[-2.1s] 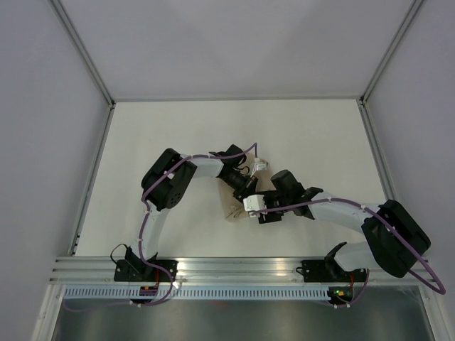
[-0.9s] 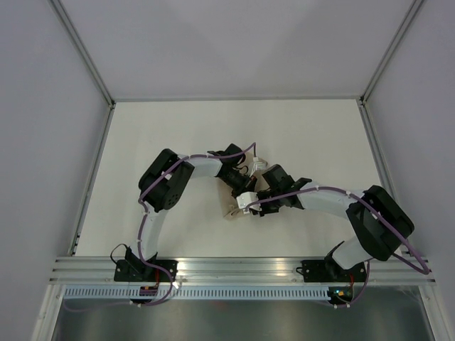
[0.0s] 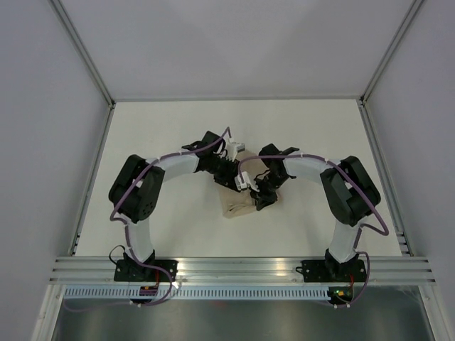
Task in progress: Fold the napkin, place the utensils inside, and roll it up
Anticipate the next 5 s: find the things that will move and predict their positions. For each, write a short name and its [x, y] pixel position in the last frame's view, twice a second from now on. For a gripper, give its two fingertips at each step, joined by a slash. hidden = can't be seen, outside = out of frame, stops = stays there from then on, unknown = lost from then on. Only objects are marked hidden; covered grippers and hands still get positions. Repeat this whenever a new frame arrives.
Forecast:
beige cloth napkin: [246, 185] [252, 184] [257, 183] [258, 182] [259, 182] [261, 182] [262, 179] [261, 181] [259, 182] [258, 184] [257, 185]
robot's left gripper: [239, 190]/[240, 191] [225, 167]/[228, 169] [242, 173]/[245, 176] [253, 197]/[256, 203] [254, 205]/[256, 212] [258, 208]/[258, 208] [260, 206]/[260, 206] [262, 205]/[262, 205] [263, 205]/[263, 205] [264, 208]/[264, 208] [264, 210]/[264, 210]
robot's right gripper: [257, 209]/[257, 207] [259, 208]/[259, 207] [261, 208]/[261, 208] [263, 209]/[263, 208] [263, 209]/[263, 208] [264, 209]/[264, 208] [267, 184]/[270, 177] [283, 170]/[289, 161] [279, 210]/[281, 194] [272, 214]/[273, 197] [272, 207]/[272, 201]

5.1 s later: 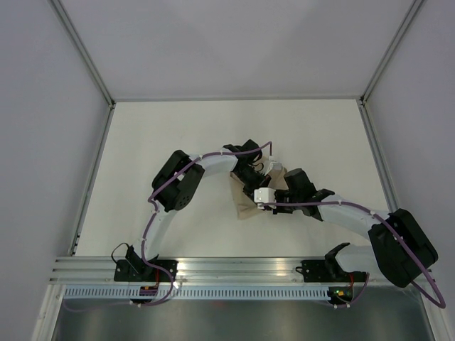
beige cloth napkin: [257, 185] [257, 186] [261, 187] [266, 189] [270, 189] [271, 189] [271, 190] [272, 189] [272, 188] [274, 191] [276, 193]
robot's left gripper: [264, 209]/[264, 210] [263, 206]/[264, 206] [256, 190]/[258, 190] [245, 176]/[249, 178] [256, 188]/[260, 194] [270, 209]/[272, 216] [270, 209]/[272, 219] [270, 210]/[271, 214] [272, 210]/[273, 214] [271, 210]/[272, 213] [275, 211]/[276, 212]
robot's right gripper: [271, 205]/[271, 203] [272, 204]/[272, 202] [274, 206]/[273, 204] [275, 208]/[275, 206] [278, 211]/[277, 209] [278, 212]/[278, 211] [278, 212]/[278, 211] [278, 212]/[278, 211] [280, 213]/[279, 207] [281, 184]/[286, 174] [296, 179]/[303, 169]

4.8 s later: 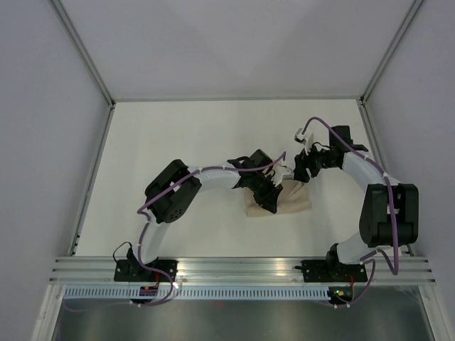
beige cloth napkin: [275, 193] [275, 191] [272, 191] [268, 191] [265, 191] [262, 188] [262, 184] [264, 182] stops
robot's left gripper: [274, 210]/[275, 212] [275, 210]/[276, 211] [274, 210]/[275, 210] [271, 209]/[273, 210] [269, 209]/[271, 210] [265, 206]/[268, 206] [255, 188]/[259, 189] [235, 177]/[239, 179] [252, 183]/[257, 190] [264, 200]/[266, 209] [268, 197]/[270, 206]
robot's right gripper: [290, 177]/[296, 167] [297, 198]/[302, 183] [285, 213]/[286, 196] [278, 212]/[278, 197] [276, 211]/[276, 202] [273, 206]/[273, 202] [270, 201]/[270, 198] stops

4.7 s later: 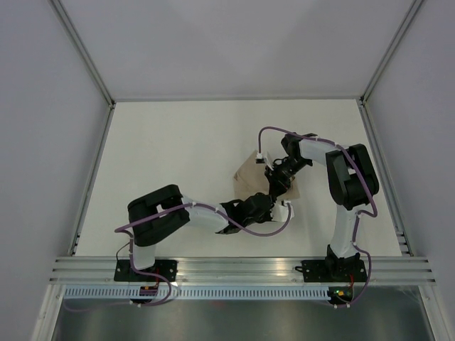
robot's left gripper: [266, 198]/[268, 208] [268, 198]/[269, 204] [268, 200]/[268, 200] [268, 201]/[268, 201] [270, 199]/[270, 199] [268, 203]/[268, 203] [263, 209]/[263, 209] [262, 211]/[262, 211] [260, 206]/[260, 206] [253, 188]/[254, 188] [224, 115]/[227, 116]
robot's right gripper: [269, 199]/[269, 197] [269, 199]/[269, 197] [269, 199]/[269, 197] [270, 200]/[272, 191] [278, 182]/[284, 173] [285, 187]/[291, 173] [279, 208]/[283, 189] [276, 202]/[280, 184] [279, 195]/[282, 178] [281, 195]/[283, 179] [277, 196]/[279, 180]

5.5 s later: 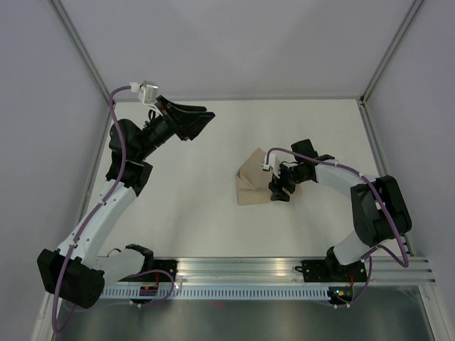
beige cloth napkin: [265, 180] [265, 179] [269, 176] [271, 177] [272, 177] [272, 177] [271, 176] [270, 179] [266, 183] [263, 187] [261, 189]
robot's left gripper: [206, 107]/[213, 112] [219, 127]/[229, 133] [242, 158]/[250, 166] [260, 186]/[265, 203] [269, 186]/[272, 203] [270, 191]/[271, 197] [270, 193]/[271, 196] [269, 194]/[269, 196] [266, 195]/[267, 197] [266, 203]/[267, 205] [265, 206]/[265, 207]
robot's right gripper: [271, 199]/[273, 183] [272, 197]/[273, 189] [274, 191]/[274, 189] [275, 195]/[275, 193] [275, 196]/[275, 194] [275, 196]/[275, 194] [275, 198]/[275, 193] [278, 176]/[284, 167] [288, 179]/[295, 167] [278, 210]/[281, 192] [271, 214]/[272, 196]

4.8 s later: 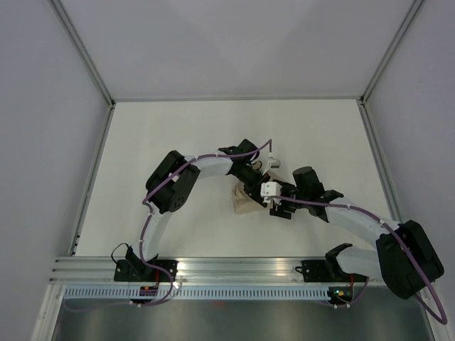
beige cloth napkin: [261, 189] [260, 190] [261, 190] [263, 188] [265, 186] [266, 185] [267, 184] [268, 183] [270, 183] [269, 187] [265, 189]
robot's left gripper: [265, 205]/[266, 206] [265, 206]/[265, 207] [262, 203]/[264, 206] [245, 182]/[250, 186] [229, 168]/[238, 174] [254, 182]/[261, 195] [264, 187]/[267, 202] [266, 196]/[266, 197] stops
robot's right gripper: [272, 211]/[273, 193] [270, 208]/[271, 196] [269, 205]/[269, 198] [270, 203]/[270, 197] [271, 200]/[270, 195] [270, 199]/[270, 195] [270, 199]/[270, 195] [270, 199]/[270, 195] [273, 201]/[275, 190] [290, 182]/[296, 167] [282, 209]/[286, 190]

